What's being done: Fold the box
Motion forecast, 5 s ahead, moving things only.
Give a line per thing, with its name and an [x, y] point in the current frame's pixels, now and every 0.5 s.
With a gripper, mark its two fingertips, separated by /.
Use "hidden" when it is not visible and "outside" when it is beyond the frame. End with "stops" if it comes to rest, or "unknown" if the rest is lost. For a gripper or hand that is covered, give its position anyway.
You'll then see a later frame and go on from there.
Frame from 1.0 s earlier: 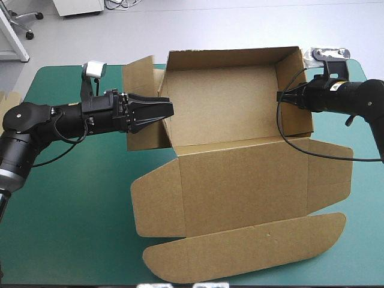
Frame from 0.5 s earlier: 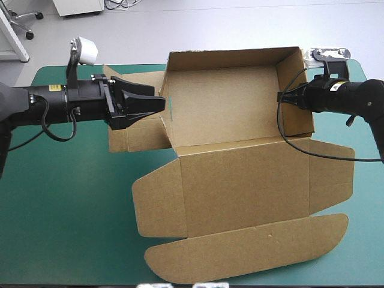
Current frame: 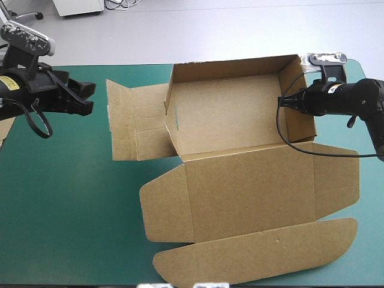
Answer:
brown cardboard box: [240, 172] [235, 172] [231, 172] [230, 171] [232, 169] [234, 167] [234, 166] [233, 166] [229, 166] [226, 169] [222, 172]
left gripper: [92, 107]/[95, 88] [94, 115]/[94, 102] [95, 122]/[93, 116] [108, 121]/[105, 118] [127, 116]/[125, 112] [147, 110]/[145, 106] [156, 107]/[155, 103] [158, 104]/[157, 100] [163, 101]/[162, 96] [168, 105]/[168, 100] [172, 108]/[172, 104]
right gripper: [287, 107]/[292, 109] [284, 106]/[289, 108] [281, 105]/[286, 107] [280, 104]/[285, 106] [281, 102]/[285, 105] [281, 101]/[286, 104] [281, 101]/[286, 103] [281, 101]/[285, 103] [275, 102]/[280, 104] [270, 106]/[275, 108] [264, 110]/[269, 112]

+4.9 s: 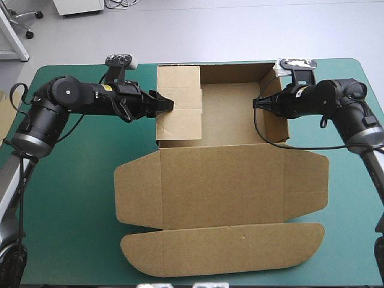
brown cardboard box: [222, 172] [221, 173] [217, 174] [209, 175] [203, 176] [205, 183] [210, 187] [212, 188] [210, 189] [208, 190] [206, 191]
left gripper: [173, 107]/[173, 103] [166, 112]/[167, 107] [161, 115]/[161, 110] [157, 117]/[157, 113] [153, 117]/[154, 113] [157, 125]/[158, 122] [162, 131]/[163, 128] [163, 133]/[164, 129] [164, 133]/[165, 129] [164, 130]/[166, 126] [164, 123]/[166, 119]
right gripper: [265, 110]/[269, 112] [259, 110]/[264, 111] [254, 110]/[259, 112] [251, 112]/[256, 113] [248, 116]/[253, 117] [249, 124]/[254, 125] [251, 129]/[256, 130] [252, 131]/[257, 132] [253, 132]/[258, 133] [254, 133]/[259, 133] [256, 130]/[260, 131]

